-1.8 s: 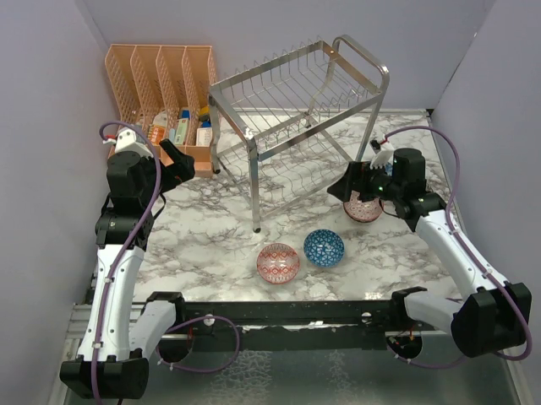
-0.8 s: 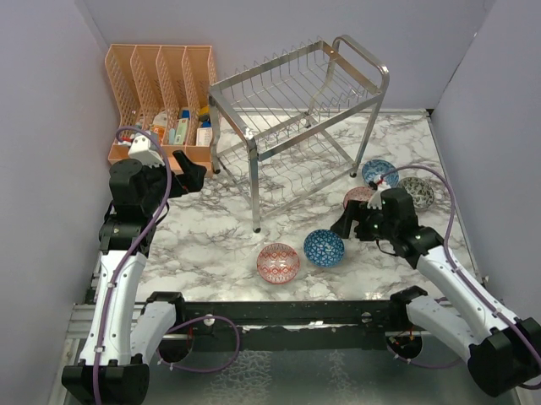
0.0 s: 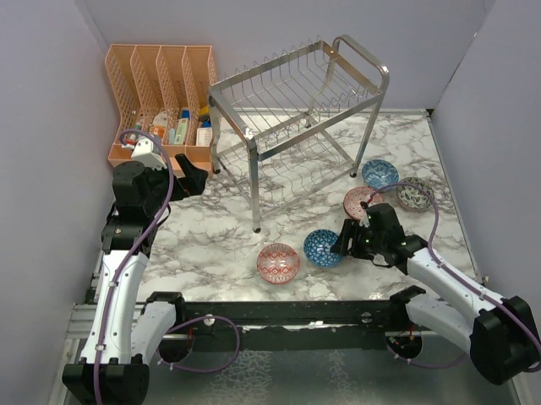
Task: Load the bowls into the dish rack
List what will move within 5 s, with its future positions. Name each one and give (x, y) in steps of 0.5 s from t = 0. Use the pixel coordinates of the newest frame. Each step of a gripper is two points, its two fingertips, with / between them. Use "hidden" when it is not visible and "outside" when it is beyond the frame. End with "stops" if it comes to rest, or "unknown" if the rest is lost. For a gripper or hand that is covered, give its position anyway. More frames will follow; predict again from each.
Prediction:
dark blue patterned bowl: (324, 248) (324, 248) (319, 250) (310, 224) (301, 198) (291, 182) (283, 172) (277, 160) (270, 150) (265, 146) (262, 145)
robot's left gripper: (177, 175)/(205, 171) (177, 178)/(206, 173) (177, 178)/(205, 174) (177, 178)/(206, 174) (177, 178)/(206, 174) (176, 178)/(205, 174) (174, 178)/(204, 174) (174, 177)/(204, 173) (175, 178)/(205, 173) (179, 181)/(207, 174) (192, 186)/(213, 174)
robot's right gripper: (332, 249)/(347, 252) (328, 255)/(342, 256) (331, 252)/(335, 253) (331, 231)/(334, 231) (319, 198)/(321, 198) (306, 180)/(308, 180) (297, 169)/(300, 170) (293, 157)/(295, 158) (289, 146)/(291, 147) (282, 142)/(285, 142) (277, 142)/(279, 141)

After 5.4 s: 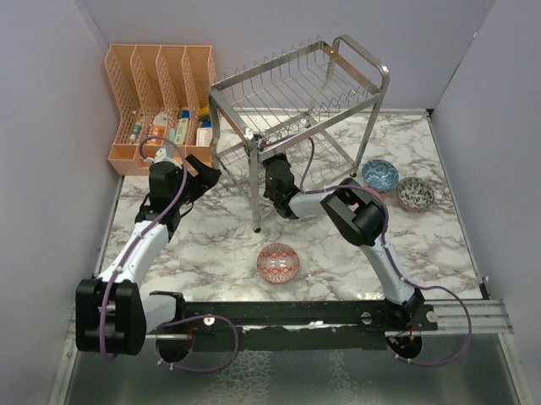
dark blue patterned bowl: (259, 144) (256, 144) (256, 146) (256, 147) (259, 147) (262, 147) (274, 147) stops
robot's left gripper: (202, 184)/(219, 171) (215, 186)/(229, 174) (219, 185)/(233, 174) stops
robot's right gripper: (274, 143)/(276, 143) (269, 143)/(271, 143) (268, 146)/(272, 146) (265, 148)/(271, 146) (268, 146)/(269, 146) (263, 149)/(268, 147) (262, 147)/(272, 143) (267, 145)/(277, 141) (264, 153)/(275, 149) (267, 168)/(278, 164) (283, 156)/(305, 156)

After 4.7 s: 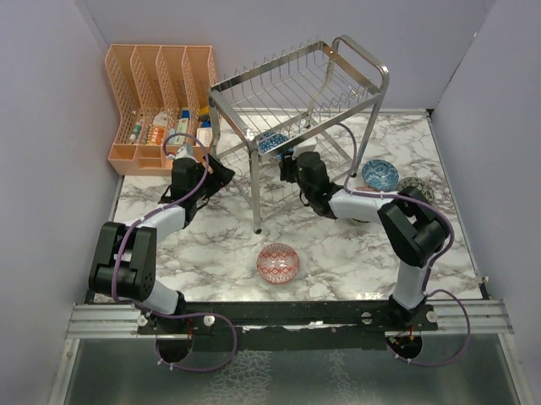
dark blue patterned bowl: (274, 145) (274, 145) (274, 145) (274, 147) (273, 149) (261, 155) (255, 147) (256, 144) (255, 146) (249, 152) (247, 153)
robot's right gripper: (280, 162)/(293, 160) (287, 151)/(307, 156) (282, 153)/(296, 161) (281, 152)/(290, 158) (286, 155)/(287, 156) (277, 154)/(279, 154) (270, 142)/(271, 142) (271, 142)/(273, 142) (270, 143)/(271, 142) (259, 149)/(261, 148) (257, 150)/(258, 149)

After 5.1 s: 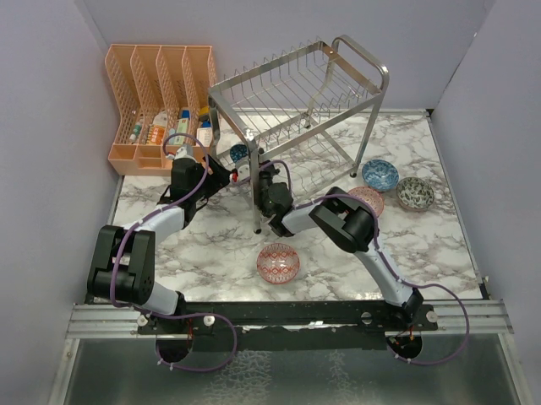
dark blue patterned bowl: (247, 153) (250, 153) (265, 149) (267, 148) (267, 148) (270, 143) stops
two-tier metal dish rack: (297, 130) (297, 130) (297, 130) (297, 130) (297, 130) (303, 123) stops
robot's right gripper: (256, 150)/(258, 149) (249, 154)/(254, 150) (252, 154)/(263, 148) (261, 149)/(276, 141) (262, 160)/(279, 153) (264, 167)/(281, 166) (270, 171)/(286, 175) (272, 162)/(286, 168) (282, 149)/(291, 159) (283, 144)/(289, 155) (281, 143)/(287, 152)

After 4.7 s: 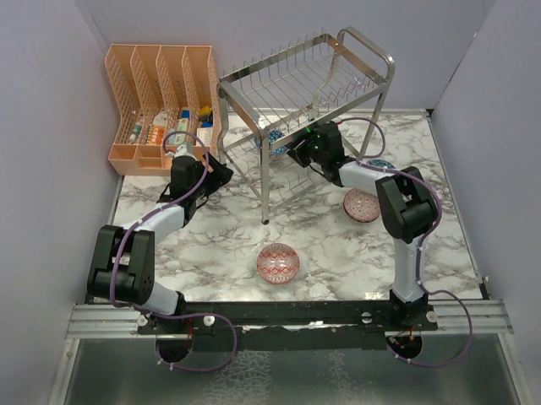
robot's right gripper: (281, 142)/(288, 153) (281, 146)/(286, 153) (285, 152)/(286, 153) (275, 143)/(277, 144) (284, 129)/(286, 129) (283, 129)/(285, 129) (283, 126)/(285, 125) (286, 126)/(287, 125) (283, 122)/(284, 121) (277, 129)/(279, 127) (266, 139)/(277, 130)

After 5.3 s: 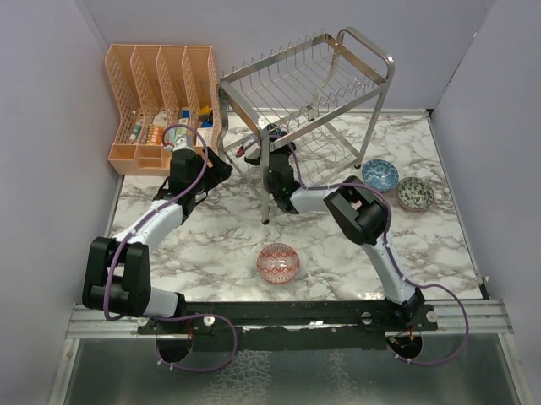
red diamond-patterned bowl: (278, 263) (278, 263) (278, 263) (278, 263) (278, 263) (278, 263) (278, 263) (279, 263) (280, 270) (281, 241) (289, 212)
robot's right gripper: (265, 146)/(281, 132) (268, 143)/(289, 128) (272, 152)/(295, 135) (282, 170)/(307, 155) (297, 198)/(324, 188) (302, 238)/(323, 229) (296, 263)/(315, 257) (291, 272)/(302, 269) (294, 269)/(296, 268) (301, 243)/(303, 243) (316, 201)/(318, 201)

